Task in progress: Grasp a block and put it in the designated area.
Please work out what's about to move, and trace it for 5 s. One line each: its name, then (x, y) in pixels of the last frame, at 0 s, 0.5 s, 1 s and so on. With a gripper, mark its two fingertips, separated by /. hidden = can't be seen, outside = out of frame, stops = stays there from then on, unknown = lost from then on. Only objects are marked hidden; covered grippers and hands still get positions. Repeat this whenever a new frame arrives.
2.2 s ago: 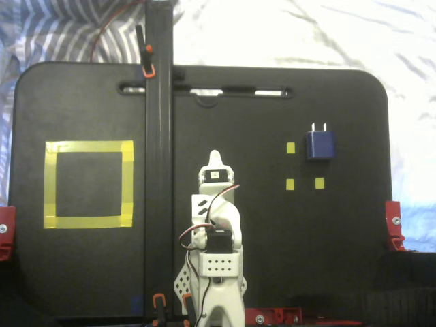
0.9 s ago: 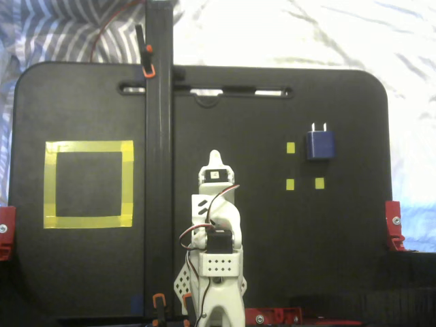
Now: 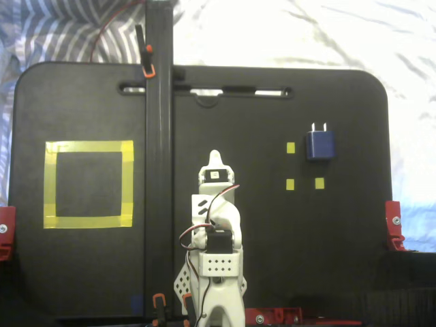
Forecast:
white robot gripper: (215, 151)/(215, 153) (215, 151)/(215, 153) (214, 148)/(215, 151) (219, 139)/(220, 141) (233, 129)/(236, 130) (251, 127)/(254, 128) (268, 125)/(272, 127) (294, 133)/(298, 134) (320, 140)/(324, 142) (324, 147)/(331, 149) (298, 142)/(337, 149)

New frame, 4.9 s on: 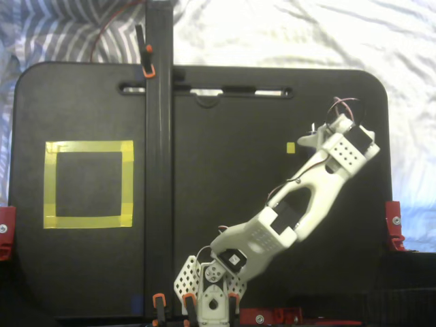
blue plug adapter: (320, 144) (320, 144) (320, 144) (320, 144) hidden hidden hidden hidden (210, 122) (151, 135) (112, 166)
white robot gripper: (298, 142)/(337, 149) (297, 142)/(337, 149) (293, 144)/(334, 149) (292, 144)/(334, 148) (312, 147)/(336, 146) (309, 145)/(334, 144) (297, 139)/(324, 136) (261, 128)/(287, 122) (199, 128)/(223, 117) (140, 141)/(162, 128) (99, 169)/(125, 161)

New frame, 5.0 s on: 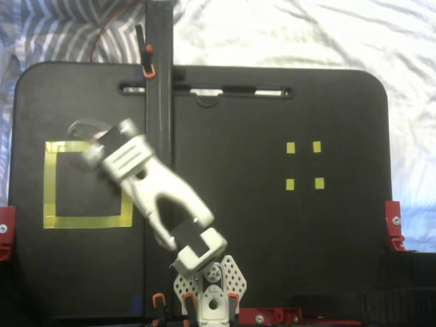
blue plug adapter: (112, 166) (99, 177) (95, 183) stops
white robot gripper: (99, 169)/(125, 161) (86, 180)/(113, 176) (81, 185)/(109, 183) (81, 186)/(109, 184) (80, 186)/(109, 185) (79, 185)/(109, 183) (78, 183)/(109, 182) (78, 182)/(110, 180) (80, 176)/(106, 171) (105, 141)/(120, 135) (154, 90)/(159, 88)

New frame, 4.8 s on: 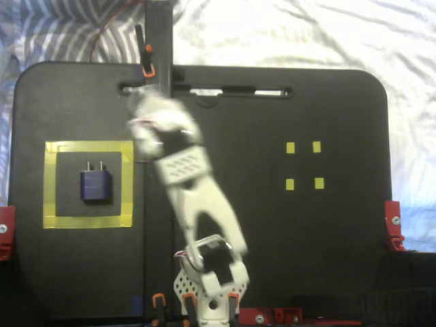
white robot gripper: (135, 99)/(141, 94) (183, 78)/(185, 78) (217, 74)/(217, 76) (222, 98)/(223, 100) (216, 119)/(217, 122) (211, 134)/(211, 137) (209, 147)/(210, 150) (210, 151)/(211, 153) stops

